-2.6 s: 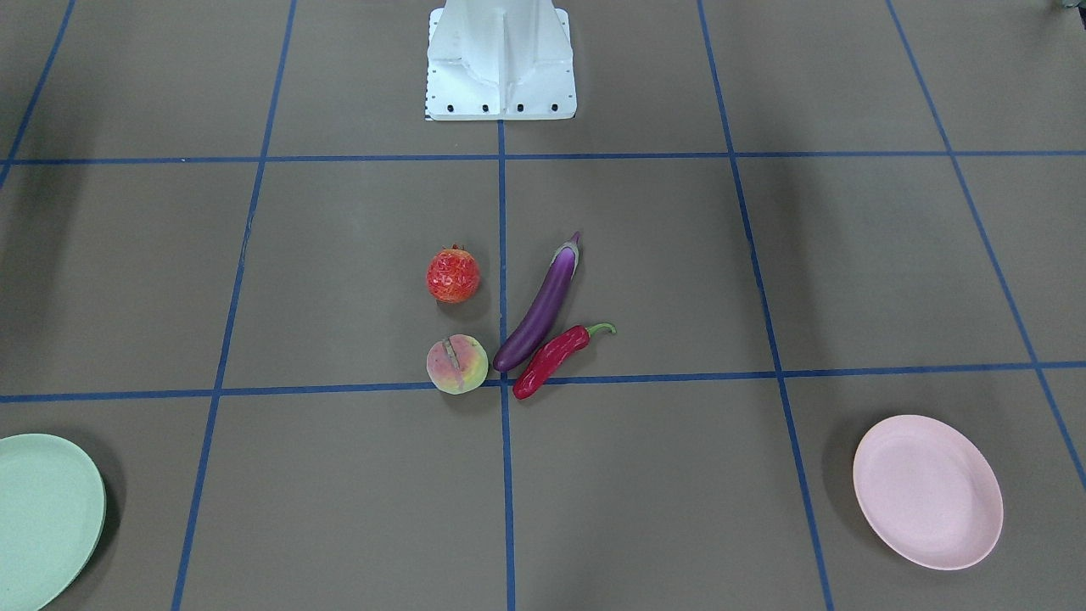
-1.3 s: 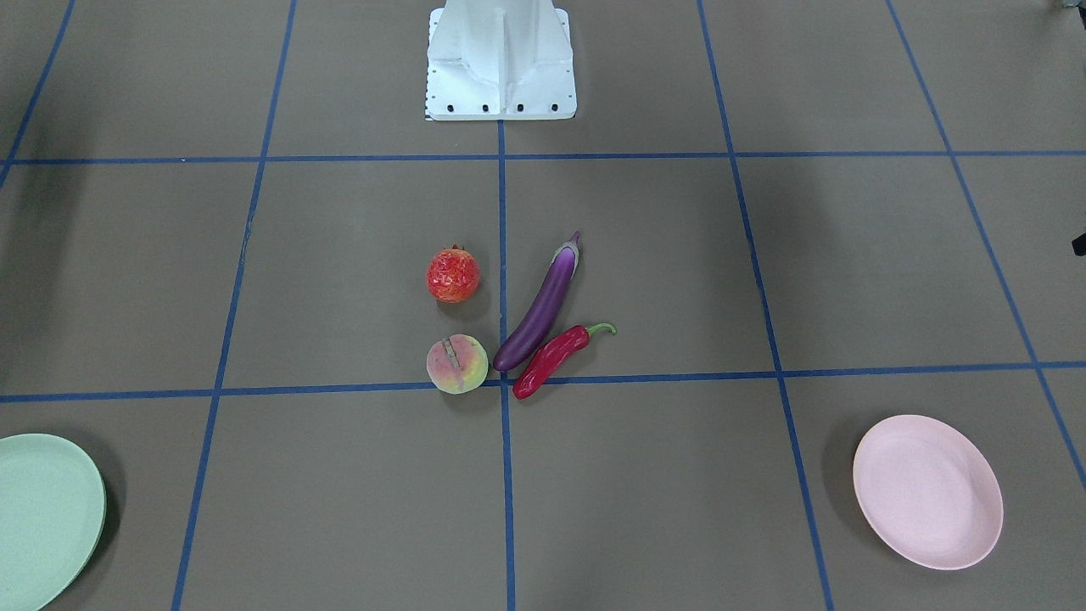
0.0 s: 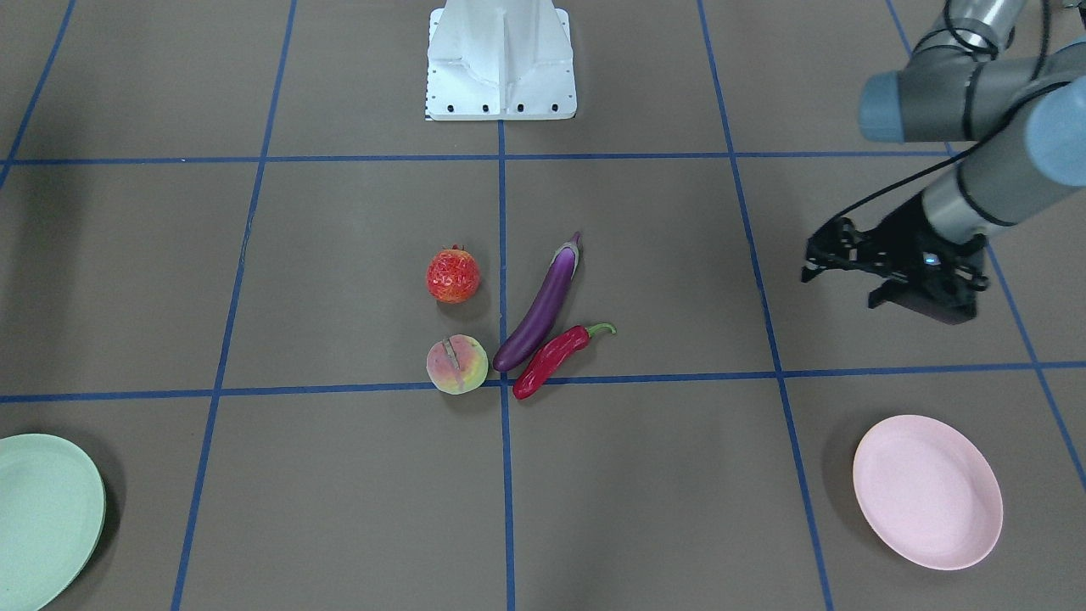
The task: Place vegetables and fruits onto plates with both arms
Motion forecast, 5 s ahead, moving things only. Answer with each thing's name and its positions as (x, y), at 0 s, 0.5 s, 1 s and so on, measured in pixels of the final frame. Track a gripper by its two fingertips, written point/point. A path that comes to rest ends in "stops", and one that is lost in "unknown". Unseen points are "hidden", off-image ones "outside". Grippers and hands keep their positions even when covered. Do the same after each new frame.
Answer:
purple eggplant: (541, 307) (541, 307) (541, 307) (541, 307) (541, 307) (544, 304) (547, 301) (588, 305) (645, 311) (755, 368) (874, 435)
red chili pepper: (555, 356) (555, 356) (555, 356) (555, 356) (555, 356) (568, 363) (583, 370) stops
robot's left gripper: (827, 297)/(767, 275) (661, 271)/(601, 259) (580, 290)/(522, 280) (577, 298)/(520, 289) (566, 291)/(517, 282) (562, 289)/(517, 281) (552, 285)/(530, 281) (586, 251)/(564, 247) (637, 268)/(614, 268) (771, 338)/(750, 343) (887, 405)/(864, 411)
robot's right gripper: outside outside outside outside (20, 280)/outside (42, 284)/outside (48, 286)/outside (53, 287)/outside (114, 314)/(47, 320) (266, 355)/(194, 352) (401, 366)/(331, 356)

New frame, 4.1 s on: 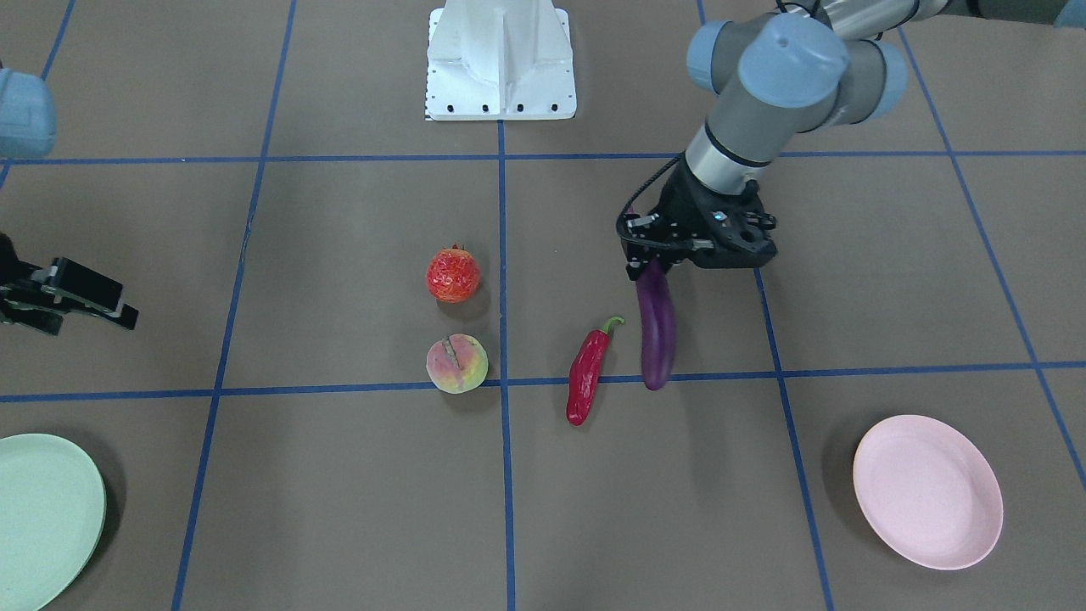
purple eggplant: (655, 312) (775, 379) (894, 447) (936, 475) (954, 492) (972, 509) (971, 512) (965, 511) (960, 514) stops
robot's left gripper: (656, 278)/(633, 278) (795, 352)/(773, 358) (899, 415)/(875, 420) (944, 454)/(920, 461) (964, 470)/(939, 476) (971, 481)/(945, 487) (966, 485)/(940, 490) (970, 487)/(941, 490) (992, 484)/(928, 491) stops
robot's right gripper: (136, 322)/(67, 328) (293, 358)/(221, 354) (414, 367)/(344, 357) (467, 375)/(398, 365) (484, 370)/(419, 360) (484, 368)/(421, 358) (483, 367)/(420, 357) (484, 364)/(421, 353) (485, 360)/(424, 350) (484, 364)/(423, 355) (481, 369)/(420, 360)

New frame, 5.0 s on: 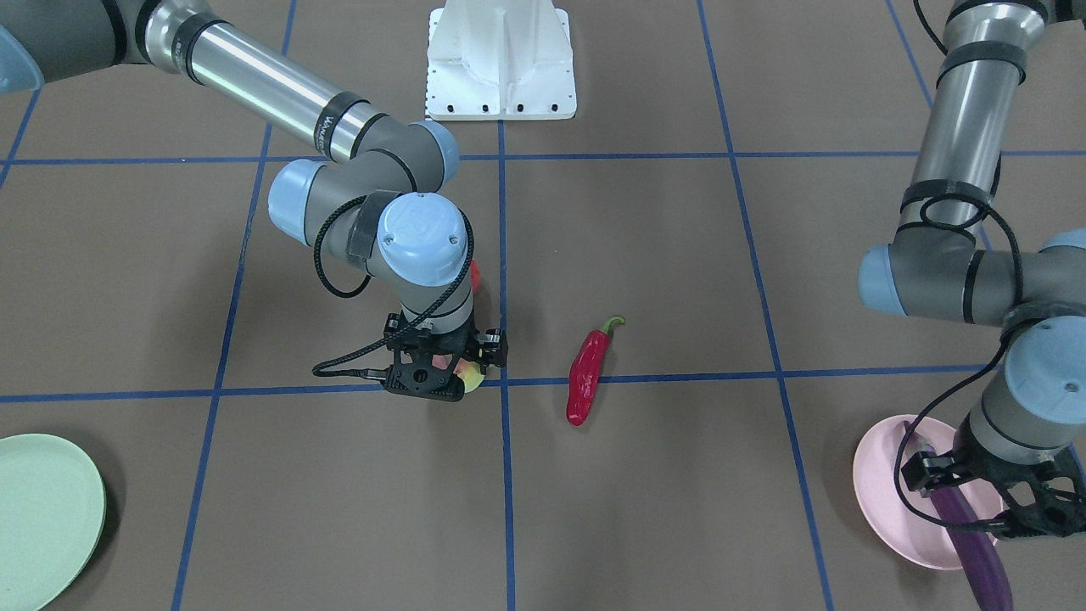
red chili pepper: (587, 372) (587, 372) (587, 372) (587, 372) (587, 372) (587, 372) (587, 372) (587, 372) (597, 378) (651, 405) (768, 453)
yellow-pink peach: (456, 363) (456, 368) (455, 372) (388, 404) (302, 445) (220, 466) (160, 481) (135, 485) (95, 488) (52, 497) (22, 508)
robot's left gripper: (999, 482)/(923, 489) (998, 483)/(922, 491) (983, 485)/(906, 493) (844, 445)/(775, 450) (661, 390)/(596, 391) (613, 381)/(550, 379) (608, 384)/(548, 382) (601, 380)/(547, 378) (588, 383)/(564, 383) (642, 412)/(618, 415) (782, 467)/(754, 470)
robot's right gripper: (481, 369)/(420, 360) (478, 370)/(425, 362) (481, 375)/(426, 367) (447, 401)/(387, 390) (336, 449)/(272, 437) (244, 473)/(177, 464) (190, 486)/(120, 479) (163, 491)/(92, 484) (131, 493)/(58, 488) (80, 494)/(3, 494) (40, 511)/outside

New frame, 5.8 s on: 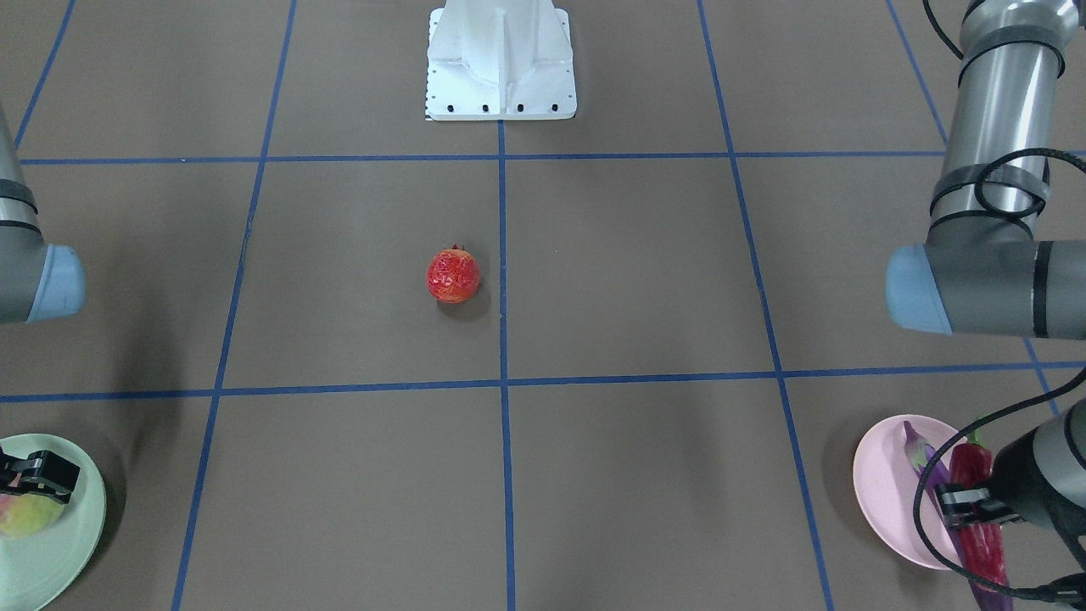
red chili pepper: (979, 518) (994, 530) (925, 511) (900, 503) (893, 500) stops
robot's left gripper: (982, 520)/(951, 521) (1008, 542)/(978, 543) (921, 523)/(894, 524) (928, 515)/(900, 514) (976, 528)/(901, 521) (972, 527)/(887, 518) (954, 519)/(870, 511) (952, 517)/(868, 510) (948, 516)/(864, 508) (944, 512)/(860, 504) (938, 480)/(857, 471)
robot's right gripper: (65, 494)/outside (102, 448)/(19, 451) (184, 399)/(108, 397) (278, 365)/(208, 358) (363, 325)/(294, 319) (438, 291)/(373, 287) (477, 283)/(415, 280) (480, 282)/(420, 278) (481, 280)/(422, 276) (478, 281)/(424, 277) (477, 276)/(432, 273)

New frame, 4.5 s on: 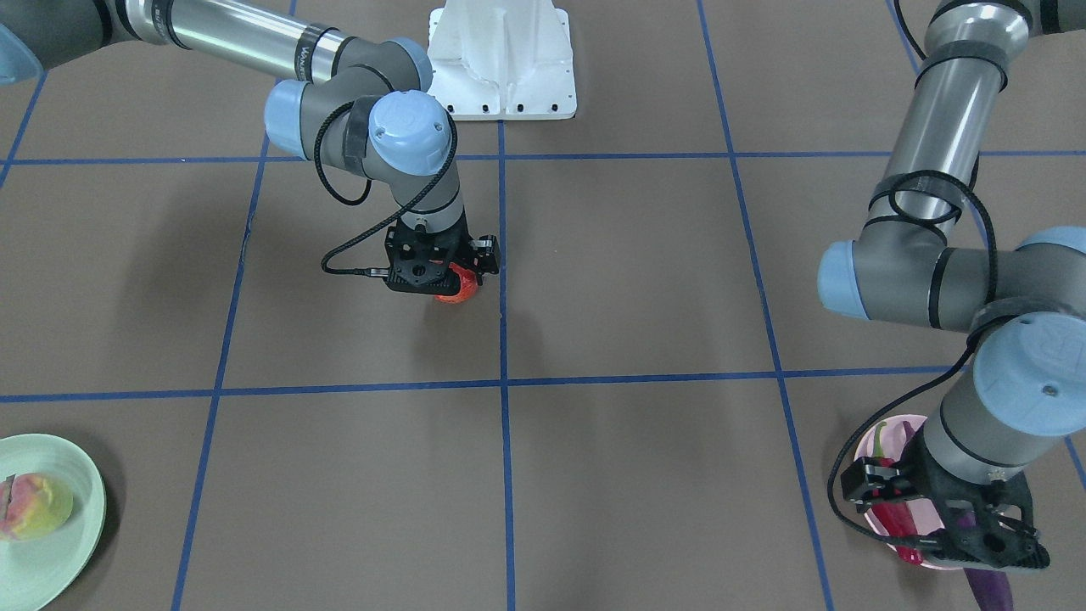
red pomegranate: (453, 275) (453, 270) (386, 298) (307, 332) (121, 410) hidden hidden hidden hidden hidden hidden
robot's left gripper: (944, 513)/(861, 505) (937, 484)/(856, 475) (955, 410)/(879, 400) (1022, 350)/(946, 339) outside/(1064, 296) outside outside stops
robot's right gripper: (479, 281)/(423, 276) (477, 277)/(433, 273) (448, 283)/(399, 278) (331, 338)/(275, 335) (159, 415)/(92, 418) outside outside outside outside outside outside

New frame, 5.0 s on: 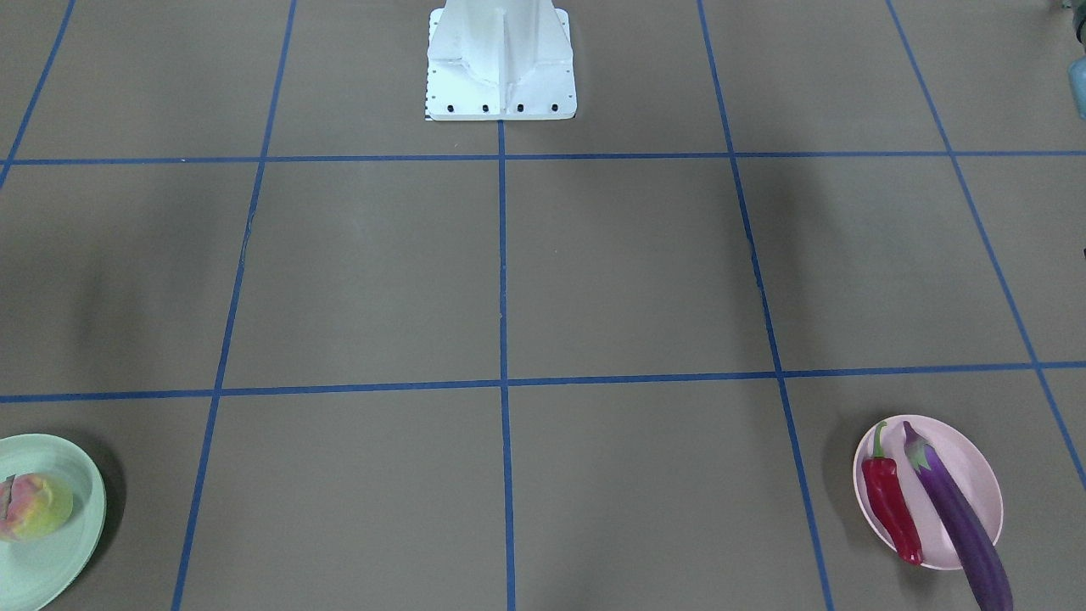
robot's left gripper: outside/(1084, 258) outside outside outside outside stops

